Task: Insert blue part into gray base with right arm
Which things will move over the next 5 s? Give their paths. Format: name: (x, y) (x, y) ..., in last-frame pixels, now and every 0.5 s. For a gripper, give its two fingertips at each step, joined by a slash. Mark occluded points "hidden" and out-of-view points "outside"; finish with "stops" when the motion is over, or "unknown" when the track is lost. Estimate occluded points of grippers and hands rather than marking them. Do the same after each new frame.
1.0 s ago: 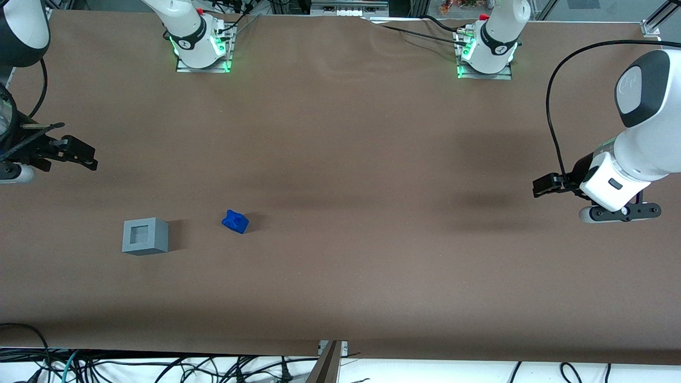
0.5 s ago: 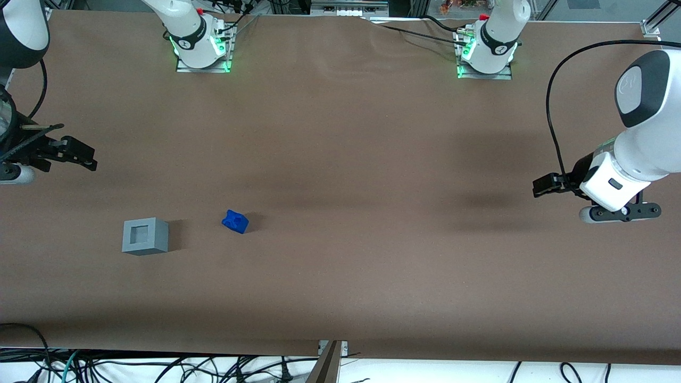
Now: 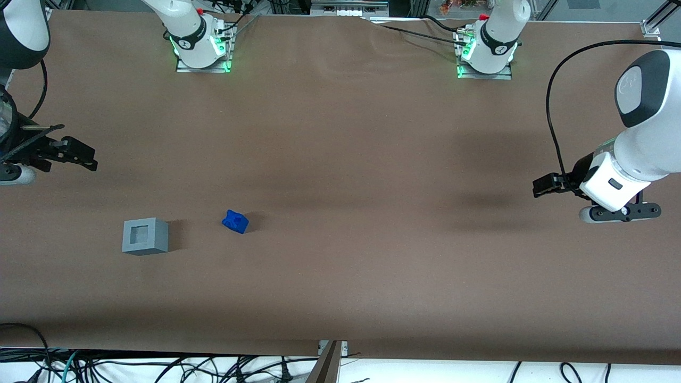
gripper: (52, 169)/(94, 168) (52, 169)/(94, 168) (53, 169)/(95, 168) (77, 177)/(119, 173) (120, 194)/(156, 198) (186, 212)/(215, 224) (211, 213)/(238, 226) (212, 213)/(238, 226) (215, 215)/(240, 227) (218, 214)/(244, 226) (225, 217)/(240, 224)

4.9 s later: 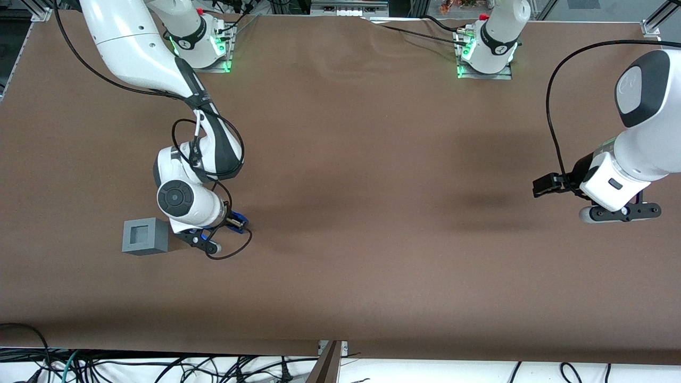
blue part: (235, 221) (224, 228) (158, 224) (137, 223) (128, 227) (131, 231) stops
gripper: (222, 215)/(242, 225) (221, 224)/(235, 229) (149, 222)/(167, 223) (112, 219)/(131, 218) (117, 225)/(134, 224) (119, 230)/(137, 228) (122, 231)/(139, 229) (123, 233)/(141, 232) (118, 236)/(142, 233) (98, 244)/(134, 240) (100, 226)/(137, 220)

